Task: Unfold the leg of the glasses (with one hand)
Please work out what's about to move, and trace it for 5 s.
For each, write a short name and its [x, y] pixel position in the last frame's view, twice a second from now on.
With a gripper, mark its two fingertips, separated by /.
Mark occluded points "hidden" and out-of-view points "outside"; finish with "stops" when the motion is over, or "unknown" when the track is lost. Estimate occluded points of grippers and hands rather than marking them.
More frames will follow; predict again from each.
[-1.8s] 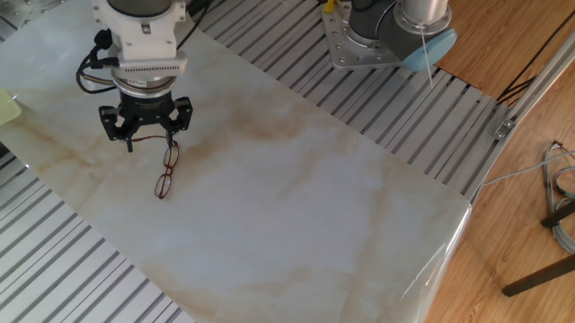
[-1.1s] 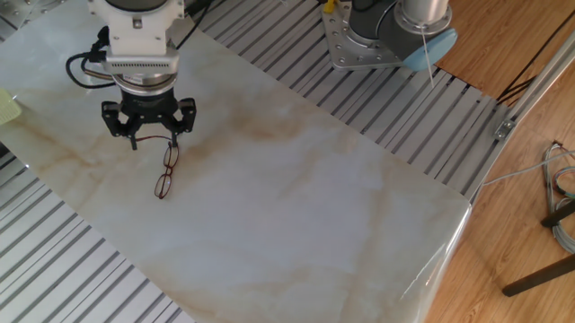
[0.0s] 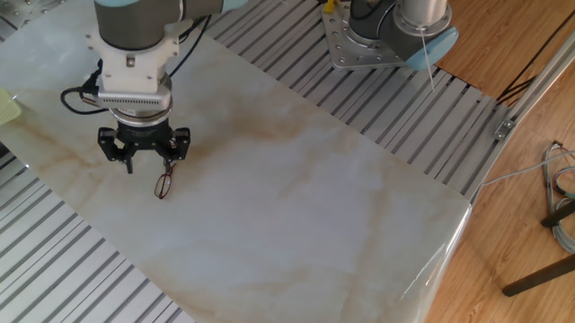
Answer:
red-framed glasses: [164, 165] [164, 165] [164, 165] [164, 165] [164, 164] [167, 163] [172, 164] [177, 164] [181, 161] [184, 156] [182, 149]
gripper: [166, 169]/[132, 169] [167, 177]/[135, 177] [169, 175]/[144, 175] [176, 171]/[153, 170] [176, 170]/[156, 169] [176, 170]/[157, 170] [169, 174]/[168, 174] [174, 168]/[173, 168] [180, 156]/[179, 156] [182, 141]/[181, 141] [180, 127]/[179, 127]

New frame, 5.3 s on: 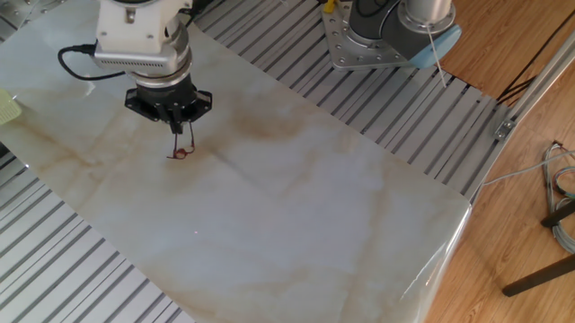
red-framed glasses: [181, 145] [182, 135] [184, 138] [181, 139] [179, 147] [179, 151] [179, 145] [178, 144] [176, 146] [173, 149] [170, 155]
gripper: [178, 128]/[177, 128] [179, 117]/[178, 117] [180, 122]/[179, 122] [179, 118]/[178, 118] [174, 128]/[174, 128] [174, 138]/[173, 138] [176, 128]/[175, 128] [175, 123]/[174, 123] [173, 127]/[172, 127] [170, 130]/[169, 130] [166, 137]/[165, 137]

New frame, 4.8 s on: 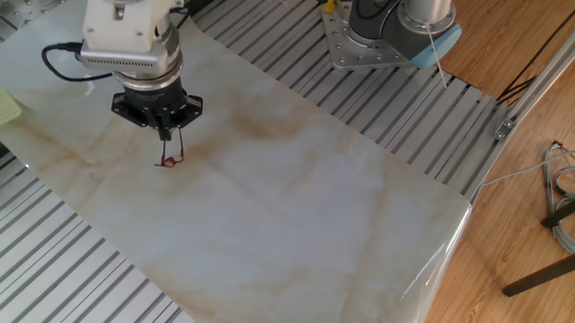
red-framed glasses: [171, 153] [171, 157] [174, 157] [181, 153] [181, 149] [180, 148] [180, 150] [183, 156] [186, 162] stops
gripper: [167, 134]/[166, 134] [167, 142]/[166, 142] [171, 141]/[171, 141] [179, 138]/[178, 138] [178, 133]/[178, 133] [178, 133]/[177, 133] [180, 134]/[173, 135] [191, 132]/[160, 138] [190, 133]/[160, 139] [182, 124]/[151, 132] [176, 119]/[147, 127]

